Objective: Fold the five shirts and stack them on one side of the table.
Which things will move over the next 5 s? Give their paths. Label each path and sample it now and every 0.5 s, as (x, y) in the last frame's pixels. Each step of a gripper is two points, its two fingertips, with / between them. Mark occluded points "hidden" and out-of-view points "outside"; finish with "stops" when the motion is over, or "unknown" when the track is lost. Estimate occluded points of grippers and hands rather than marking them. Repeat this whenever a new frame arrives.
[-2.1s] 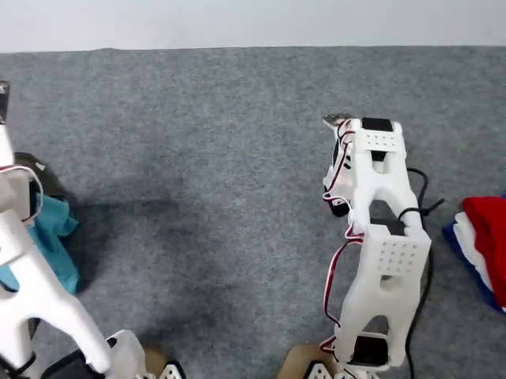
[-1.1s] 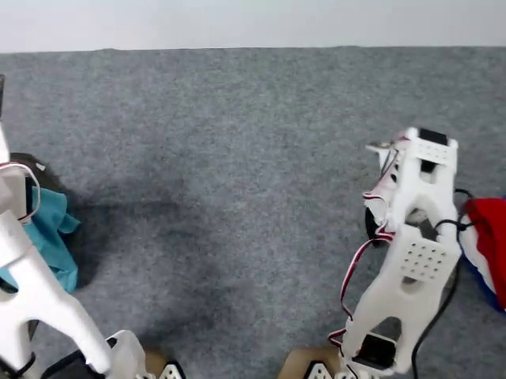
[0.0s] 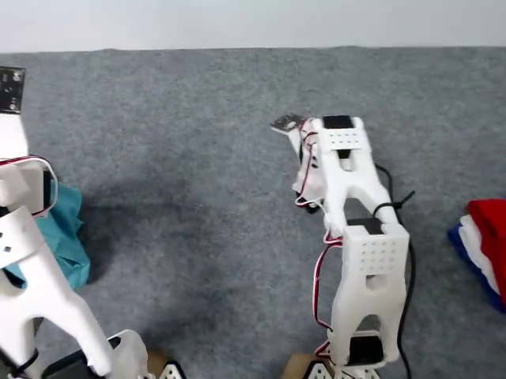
teal T-shirt: (43, 235) (53, 235) (85, 210) (162, 164) (220, 174) (204, 183) stops
left gripper: (41, 199)/(47, 197) (45, 195)/(51, 194) (81, 159)/(88, 159) (142, 109)/(151, 111) (132, 161)/(146, 166) (69, 197)/(79, 203) (60, 193)/(69, 198) (58, 190)/(67, 194) (67, 186)/(77, 190) (89, 178)/(100, 185) (106, 186)/(114, 193)
right gripper: (311, 209)/(319, 205) (319, 211)/(327, 207) (310, 197)/(319, 192) (321, 194)/(330, 189) (320, 207)/(331, 201) (287, 193)/(300, 184) (251, 189)/(265, 179) (229, 180)/(243, 169) (227, 165)/(242, 154) (229, 153)/(244, 143) (244, 158)/(255, 150)

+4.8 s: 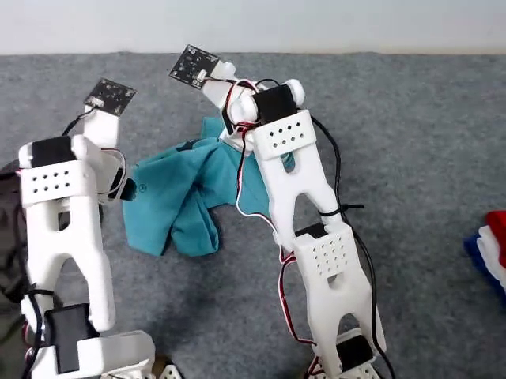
left gripper: (123, 183)/(131, 192) (80, 189)/(89, 196) (67, 195)/(76, 201) (69, 197)/(79, 203) (69, 197)/(79, 203) (69, 197)/(79, 203) (101, 197)/(111, 205) (105, 204)/(114, 213) (99, 204)/(108, 212) stops
right gripper: (237, 148)/(248, 141) (253, 173)/(266, 164) (275, 192)/(289, 181) (281, 198)/(296, 187) (278, 190)/(292, 180) (277, 176)/(288, 168) (279, 171)/(289, 164) (278, 181)/(292, 172) (286, 183)/(299, 174) stops

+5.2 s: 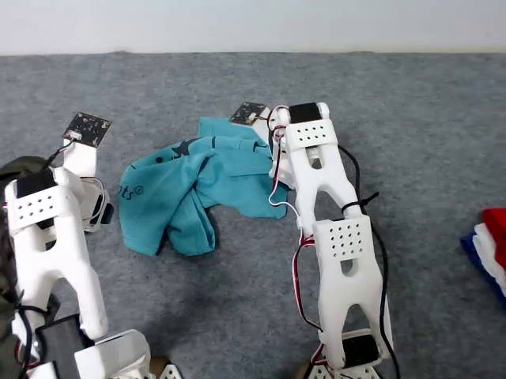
teal T-shirt: (202, 182) (203, 181) (203, 181) (203, 182) (203, 182) (203, 182) (207, 180) (213, 173) (207, 169) (191, 202) (224, 274)
left gripper: (100, 208)/(109, 216) (102, 208)/(111, 216) (117, 216)/(128, 226) (146, 236)/(161, 248) (144, 241)/(161, 254) (143, 238)/(157, 247) (145, 218)/(153, 225) (131, 172)/(138, 178) (82, 129)/(93, 135) (0, 163)/(18, 162) (4, 231)/(20, 241)
right gripper: (285, 184)/(296, 175) (288, 168)/(296, 162) (290, 167)/(296, 163) (291, 185)/(297, 180) (291, 185)/(297, 180) (291, 185)/(297, 180) (293, 178)/(299, 173) (306, 160)/(313, 154) (356, 141)/(366, 133) (414, 171)/(430, 157) (460, 240)/(480, 221)

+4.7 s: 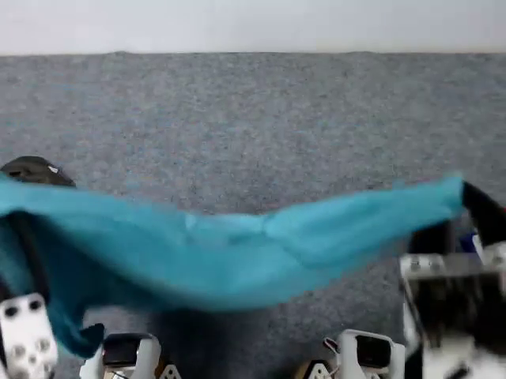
teal T-shirt: (202, 253) (239, 289) (265, 300) (256, 294) (233, 254) (223, 254) (220, 261) (220, 261) (220, 261) (220, 261) (222, 256)
left gripper: (0, 212)/(14, 213) (6, 243)/(24, 259) (39, 262)/(54, 273) (24, 233)/(45, 247) (48, 180)/(65, 192) (74, 174)/(88, 185) (81, 201)/(93, 208) (84, 217)/(95, 224) (87, 221)/(97, 227) (87, 221)/(97, 227) (84, 217)/(95, 223)
right gripper: (447, 204)/(466, 186) (468, 265)/(489, 245) (488, 274)/(503, 258) (498, 280)/(504, 264) (455, 171)/(473, 157) (402, 168)/(422, 154) (340, 201)/(360, 186) (247, 194)/(264, 182) (206, 201)/(222, 187) (206, 206)/(214, 198) (217, 169)/(225, 163)

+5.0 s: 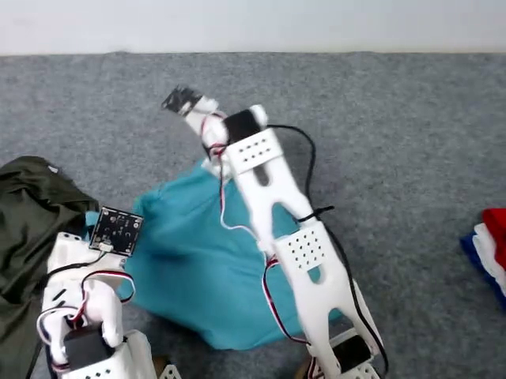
teal T-shirt: (222, 256) (208, 226) (225, 232) (242, 238) (259, 245) (260, 240) (261, 236) (260, 234) (256, 231) (256, 222) (259, 209)
left gripper: (84, 217)/(95, 223) (46, 175)/(62, 186) (43, 176)/(61, 188) (41, 177)/(60, 191) (38, 178)/(58, 193) (66, 170)/(83, 184) (94, 162)/(108, 174) (116, 165)/(127, 175) (125, 153)/(135, 164) (145, 127)/(154, 135) (159, 113)/(167, 120)
right gripper: (217, 169)/(225, 163) (253, 115)/(261, 108) (317, 152)/(328, 148) (381, 188)/(395, 187) (444, 224)/(463, 227) (417, 199)/(432, 198) (389, 174)/(401, 169) (362, 151)/(372, 146) (345, 141)/(354, 135) (345, 129)/(353, 122) (349, 113)/(357, 107)

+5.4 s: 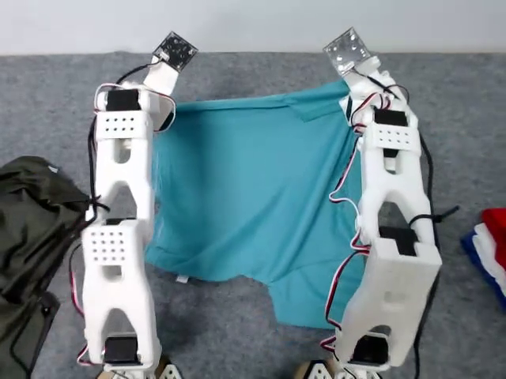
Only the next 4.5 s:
left gripper: (161, 109)/(170, 115) (147, 109)/(164, 122) (140, 114)/(156, 127) (140, 136)/(154, 148) (150, 184)/(162, 195) (160, 233)/(170, 243) (148, 252)/(158, 262) (123, 253)/(134, 264) (137, 245)/(151, 257) (141, 241)/(149, 249)
right gripper: (349, 103)/(358, 97) (361, 99)/(370, 92) (358, 115)/(371, 105) (359, 136)/(374, 125) (367, 166)/(381, 157) (375, 196)/(388, 188) (378, 216)/(390, 209) (377, 230)/(390, 222) stops

